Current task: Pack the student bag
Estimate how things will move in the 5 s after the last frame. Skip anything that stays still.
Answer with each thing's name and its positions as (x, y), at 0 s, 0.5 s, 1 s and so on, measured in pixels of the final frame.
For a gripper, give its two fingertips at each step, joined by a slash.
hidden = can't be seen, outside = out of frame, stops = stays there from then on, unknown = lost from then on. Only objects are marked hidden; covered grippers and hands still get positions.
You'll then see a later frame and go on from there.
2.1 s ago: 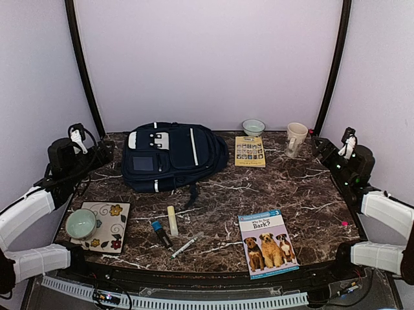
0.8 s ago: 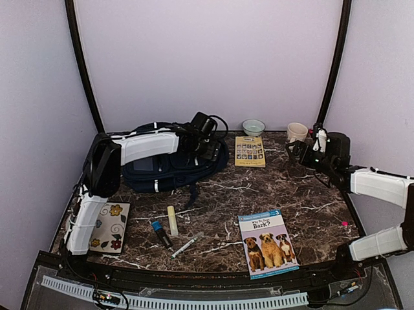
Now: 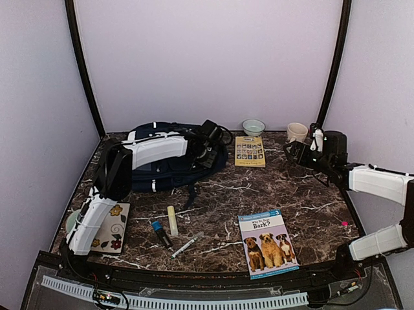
navy blue backpack: (171, 157) (164, 161) (162, 164) (162, 165) (163, 165) (165, 164) (181, 158) (190, 156) (194, 156) stops
left gripper: (206, 168)/(211, 163) (184, 176)/(187, 173) (173, 183)/(176, 179) (160, 188)/(164, 185) (150, 200)/(154, 197) (150, 206)/(154, 203) (161, 193)/(164, 191) (166, 187)/(169, 184) (168, 184)/(171, 181) (186, 179)/(189, 174) (207, 174)/(209, 167)
right gripper: (284, 151)/(289, 143) (268, 154)/(272, 146) (237, 154)/(241, 145) (209, 152)/(213, 143) (206, 158)/(208, 151) (205, 164)/(206, 160) (215, 162)/(216, 159) (219, 165)/(220, 161) (219, 170)/(219, 167) (231, 170)/(232, 164) (245, 169)/(246, 160)

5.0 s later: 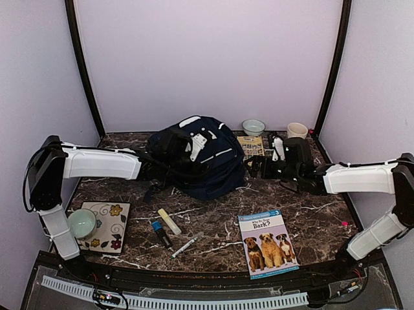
left gripper: (206, 174)/(207, 167) (230, 174)/(232, 167) (237, 174)/(240, 168) (233, 171)/(236, 167) (228, 167)/(230, 164) (227, 167)/(229, 164) (226, 167)/(228, 164) (226, 167)/(228, 164) (226, 167)/(228, 164) (229, 166)/(231, 163) (234, 166)/(236, 162)
right gripper: (245, 169)/(246, 160) (250, 174)/(251, 165) (249, 176)/(250, 168) (243, 174)/(243, 166) (234, 170)/(236, 162) (233, 169)/(234, 162) (233, 169)/(234, 163) (232, 169)/(233, 165) (233, 169)/(234, 166) (233, 170)/(233, 167) (232, 172)/(232, 169)

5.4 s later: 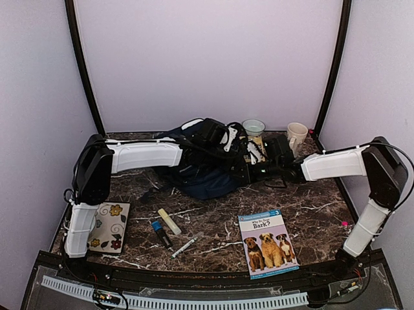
navy blue backpack: (199, 158) (200, 160) (199, 161) (199, 161) (199, 161) (198, 161) (197, 162) (197, 164) (195, 166) stops
left gripper: (238, 165)/(240, 161) (218, 161)/(220, 152) (187, 167)/(189, 158) (183, 192)/(182, 183) (190, 202)/(189, 192) (198, 204)/(197, 195) (208, 197)/(207, 192) (209, 197)/(208, 193) (200, 201)/(199, 197) (188, 198)/(187, 190) (175, 198)/(173, 189)
right gripper: (232, 174)/(232, 171) (234, 179)/(234, 175) (234, 180)/(234, 176) (234, 180)/(234, 176) (234, 180)/(234, 177) (234, 181)/(234, 178) (233, 182)/(233, 179) (221, 189)/(221, 186) (205, 195)/(205, 192) (194, 198)/(194, 194) (192, 198)/(191, 194)

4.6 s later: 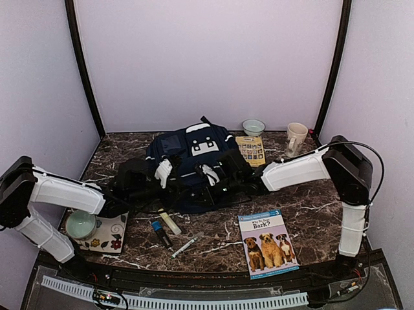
left gripper: (185, 196)/(183, 187) (174, 199)/(172, 189) (175, 202)/(173, 192) (183, 209)/(181, 200) (190, 217)/(187, 207) (199, 211)/(193, 204) (203, 207)/(198, 201) (205, 205)/(200, 201) (203, 205)/(199, 202) (198, 206)/(196, 203) (195, 208)/(193, 205)
right gripper: (192, 198)/(191, 194) (192, 199)/(191, 194) (198, 199)/(197, 192) (211, 198)/(211, 189) (222, 196)/(222, 188) (227, 194)/(227, 187) (228, 193)/(228, 187) (229, 192)/(229, 187) (228, 194)/(227, 188) (223, 199)/(221, 192) (218, 203)/(216, 196)

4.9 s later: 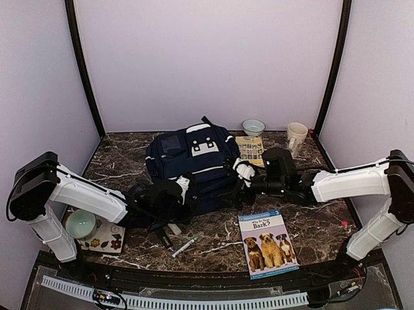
right gripper: (220, 203)/(217, 195) (216, 201)/(214, 195) (213, 198)/(212, 193) (214, 196)/(213, 192) (215, 197)/(215, 193) (216, 196)/(216, 193) (217, 196)/(216, 192) (217, 196)/(216, 192) (213, 200)/(211, 193) (205, 204)/(203, 198) (205, 203)/(203, 198)

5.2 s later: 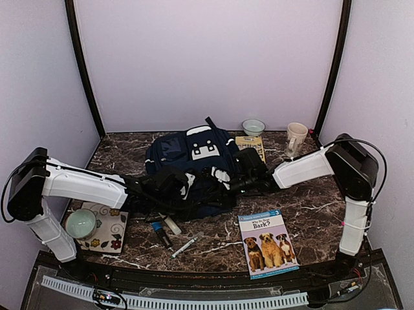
left gripper: (196, 206)/(195, 203) (193, 207)/(192, 204) (186, 207)/(185, 204) (178, 207)/(178, 205) (178, 208)/(177, 205) (180, 209)/(179, 207) (179, 209)/(178, 206) (175, 206)/(174, 204) (168, 203)/(167, 201) stops
right gripper: (204, 202)/(203, 198) (204, 203)/(203, 200) (207, 205)/(206, 201) (210, 206)/(209, 203) (203, 210)/(201, 205) (192, 212)/(190, 207) (195, 209)/(193, 206) (201, 208)/(200, 205) (203, 208)/(202, 205) (198, 218)/(194, 212) (188, 222)/(183, 216)

